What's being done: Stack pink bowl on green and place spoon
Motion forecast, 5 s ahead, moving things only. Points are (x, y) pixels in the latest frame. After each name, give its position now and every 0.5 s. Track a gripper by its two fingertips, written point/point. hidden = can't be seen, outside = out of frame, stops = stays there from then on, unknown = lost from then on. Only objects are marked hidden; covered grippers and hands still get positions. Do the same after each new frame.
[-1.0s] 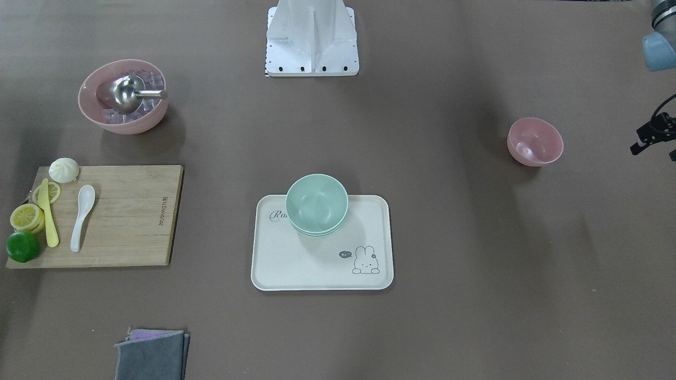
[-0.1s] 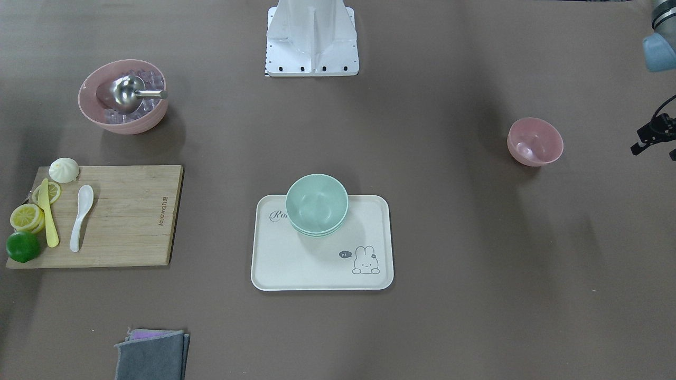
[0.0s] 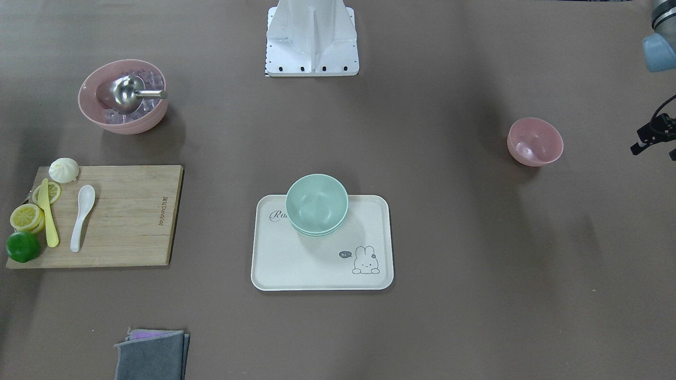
small pink bowl: (536, 141) (536, 141) (536, 141) (536, 141) (536, 141) (524, 145) (480, 157) (426, 163) (373, 169) (345, 179) (330, 190)
white spoon: (82, 215) (82, 215) (82, 215) (82, 215) (82, 215) (82, 215) (82, 215) (82, 215) (82, 215) (131, 215) (202, 214)
robot's left gripper: (669, 157)/(633, 152) (667, 157)/(633, 152) (638, 155)/(606, 150) (593, 148)/(562, 142) (565, 143)/(539, 137) (551, 144)/(546, 143) (494, 167)/(492, 167) (429, 169)/(427, 169) (389, 171)/(387, 171) (361, 185)/(359, 185) (359, 192)/(340, 190)
robot's right gripper: outside outside (2, 221)/outside (22, 221)/outside (31, 219)/outside (41, 218)/outside (83, 221)/(42, 226) (102, 217)/(64, 220) (98, 217)/(74, 219) (97, 221)/(93, 221) (178, 228)/(175, 228)

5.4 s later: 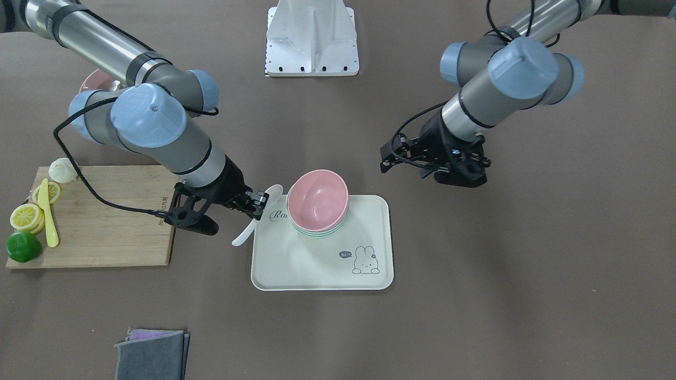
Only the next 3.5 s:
white spoon: (259, 213) (302, 204) (305, 205) (303, 207) stops
robot's left gripper: (418, 176)/(382, 170) (460, 165)/(426, 159) (506, 167)/(473, 162) (587, 165)/(552, 157) (624, 153)/(587, 144) (628, 152)/(591, 144) (628, 157)/(591, 148) (629, 158)/(591, 149)
robot's right gripper: (257, 219)/(255, 218) (306, 208)/(303, 207) (272, 216)/(251, 212) (137, 225)/(99, 222) (16, 217)/outside outside outside outside

